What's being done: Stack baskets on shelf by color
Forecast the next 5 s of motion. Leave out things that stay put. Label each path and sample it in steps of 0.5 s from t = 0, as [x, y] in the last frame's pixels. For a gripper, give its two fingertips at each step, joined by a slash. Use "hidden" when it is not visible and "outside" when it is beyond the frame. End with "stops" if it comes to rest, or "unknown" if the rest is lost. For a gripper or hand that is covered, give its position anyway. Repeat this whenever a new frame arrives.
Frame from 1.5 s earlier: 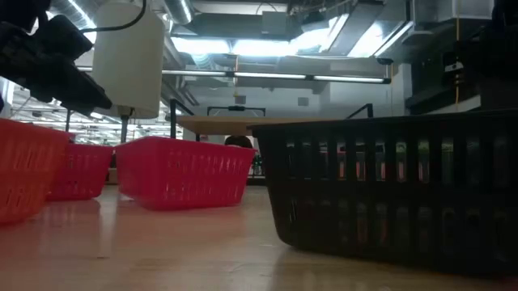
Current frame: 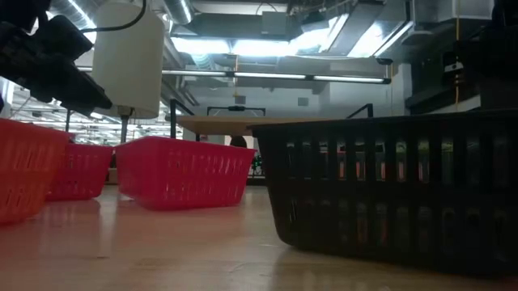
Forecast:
robot's left gripper: [110, 101]/[106, 99] [110, 101]/[106, 99] [110, 101]/[106, 99] [110, 101]/[106, 99] [110, 101]/[106, 99] [118, 83]/[115, 79] [119, 81]/[116, 77] [118, 83]/[115, 80] [117, 86]/[114, 83] [132, 59]/[130, 55] outside
robot's right gripper: [470, 46]/[446, 54] [470, 46]/[447, 54] [471, 46]/[447, 54] [470, 46]/[447, 54] [470, 46]/[446, 54] [471, 46]/[447, 54] [471, 46]/[447, 54] [470, 46]/[446, 54] [470, 46]/[446, 54] outside [453, 1]/[432, 19]

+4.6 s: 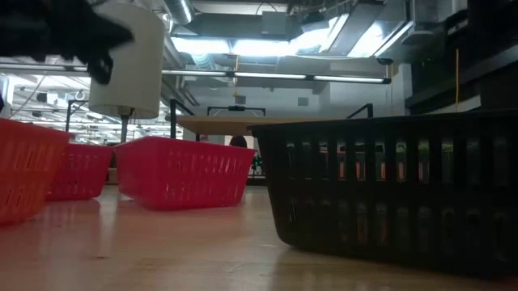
robot's left gripper: [131, 29]/[128, 24] outside [184, 19]/[179, 14] [183, 55]/[178, 51] [188, 72]/[184, 68] stops
robot's right gripper: outside [453, 25]/[433, 41] [470, 101]/[455, 111] [471, 139]/[459, 142] [430, 157]/[434, 158] [413, 161]/[421, 163] [417, 181]/[426, 181] [405, 167]/[413, 168] [415, 192]/[422, 190] [433, 170]/[433, 170] [350, 58]/[350, 58]

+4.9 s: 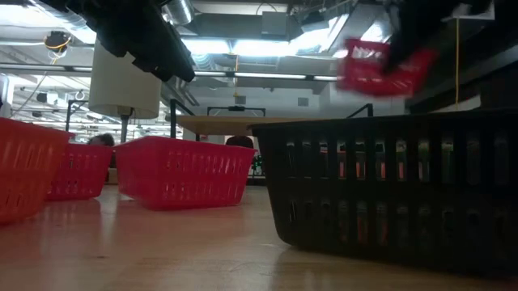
pink plastic basket: [384, 69] [347, 50] [332, 93] [333, 105] stops
orange plastic basket: [380, 179] [380, 179] [380, 179] [380, 179] [380, 179] [380, 179] [380, 179] [380, 179] [380, 179] [372, 158] [359, 114]
robot's right gripper: [369, 76]/[369, 76] [343, 60]/[343, 60] [337, 102]/[337, 102] [335, 111]/[334, 111] [337, 76]/[336, 78] [400, 45]/[398, 54] [398, 85]/[390, 92] [365, 135]/[358, 138] [367, 171]/[360, 171] [373, 206]/[371, 205] [368, 135]/[368, 135]

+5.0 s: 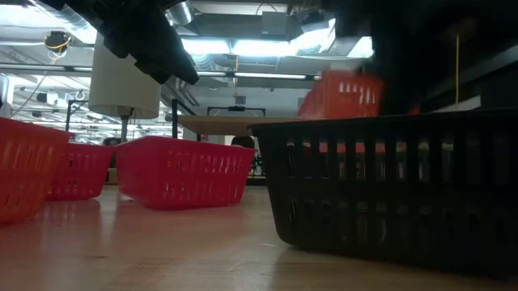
orange plastic basket: [359, 114] [308, 16] [296, 0] [268, 53] [279, 99] [279, 104] stops
robot's right gripper: [368, 135]/[368, 135] [309, 39]/[309, 39] outside [257, 72]/[257, 72] [277, 109]/[277, 109] [281, 111]/[281, 111] [280, 84]/[280, 85] [310, 25]/[311, 34] outside/[440, 15] outside outside

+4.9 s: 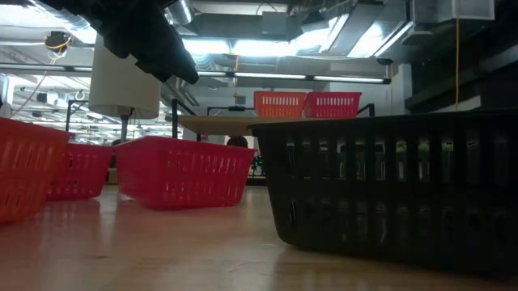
pink plastic basket: [184, 172] [184, 172] [184, 172] [184, 172] [184, 172] [184, 172] [184, 172] [184, 172] [183, 172] [199, 160] [260, 113]
robot's left gripper: [194, 75]/[190, 72] [194, 75]/[190, 72] [194, 75]/[190, 72] [195, 73]/[192, 70] [242, 44]/[241, 41] [211, 66]/[208, 61] [190, 101]/[188, 96] [173, 61]/[169, 57] [177, 14]/[174, 10] [177, 15]/[175, 12] [182, 19]/[180, 16]
robot's right gripper: outside [352, 120]/[352, 120] [494, 158]/[494, 154] [355, 142]/[358, 142] [358, 117]/[361, 117] [366, 102]/[363, 106] [332, 73]/[328, 79] [251, 113]/[245, 115] [208, 155]/[204, 150] [215, 168]/[214, 166] [259, 100]/[259, 100]

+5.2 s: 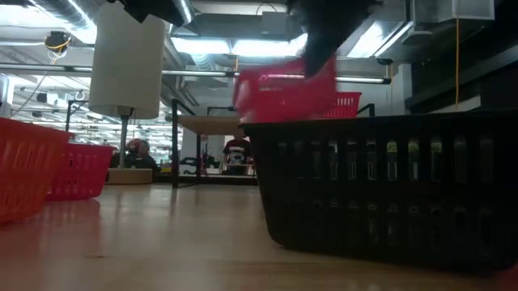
pink plastic basket: [285, 94] [346, 19] [334, 35] [326, 54] [334, 81] [337, 91] [337, 103] stops
black plastic basket: hidden hidden hidden hidden hidden hidden hidden hidden hidden [236, 175] [222, 177]
robot's left gripper: [182, 19]/[180, 16] [182, 19]/[180, 17] [185, 22]/[183, 20] [190, 35]/[189, 34] [190, 35]/[189, 34] [190, 35]/[189, 34] [190, 35]/[189, 34] [207, 13]/[206, 9] [252, 6]/[251, 3] [251, 5]/[250, 2] [225, 36]/[223, 33]
robot's right gripper: [308, 75]/[307, 75] [363, 1]/[363, 0] [366, 5]/[366, 5] [332, 61]/[332, 61] [344, 81]/[344, 81] [346, 82]/[345, 81] [343, 42]/[341, 46] [451, 46]/[443, 59] [390, 170]/[391, 171] [283, 144]/[284, 147] [370, 120]/[368, 122]

